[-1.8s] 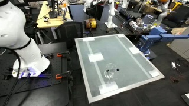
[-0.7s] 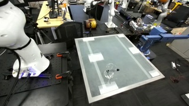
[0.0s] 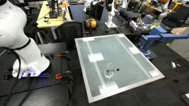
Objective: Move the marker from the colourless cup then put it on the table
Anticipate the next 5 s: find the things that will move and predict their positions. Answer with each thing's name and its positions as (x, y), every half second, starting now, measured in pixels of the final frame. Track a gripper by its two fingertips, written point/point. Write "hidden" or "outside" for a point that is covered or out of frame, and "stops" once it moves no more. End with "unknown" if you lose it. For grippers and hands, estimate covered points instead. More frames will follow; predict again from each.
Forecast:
gripper: (110, 11)/(108, 9) (113, 21)/(114, 18) (113, 30)/(117, 27) (114, 39)/(120, 36) (113, 44)/(120, 41) (113, 44)/(120, 41) (111, 51)/(121, 47) (111, 56)/(123, 52) (110, 61)/(122, 58) (108, 65)/(119, 62) (110, 66)/(120, 62)

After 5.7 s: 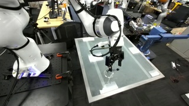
black and white marker: (113, 70) (113, 70) (112, 71) (111, 71) (112, 69) (115, 65) (116, 58) (116, 49) (113, 44) (109, 41) (105, 40)
gripper: (111, 70)/(120, 65) (112, 72)/(118, 68) (112, 72)/(117, 69) (115, 71)/(116, 70) (116, 69)/(118, 68) (119, 64)/(120, 63) (119, 56)/(121, 55) (121, 46)/(123, 45) (118, 40)/(119, 39) (115, 37)/(115, 36) (111, 39)/(111, 38)

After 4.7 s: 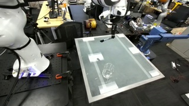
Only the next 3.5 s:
black and white marker: (107, 39) (103, 41) (101, 43) (101, 46) (100, 49) stops
gripper: (113, 38)/(113, 37) (109, 40)/(109, 39) (107, 42)/(107, 41) (105, 45)/(105, 44) (105, 47)/(104, 44) (107, 43)/(105, 38) (106, 39)/(105, 34) (104, 39)/(104, 34)

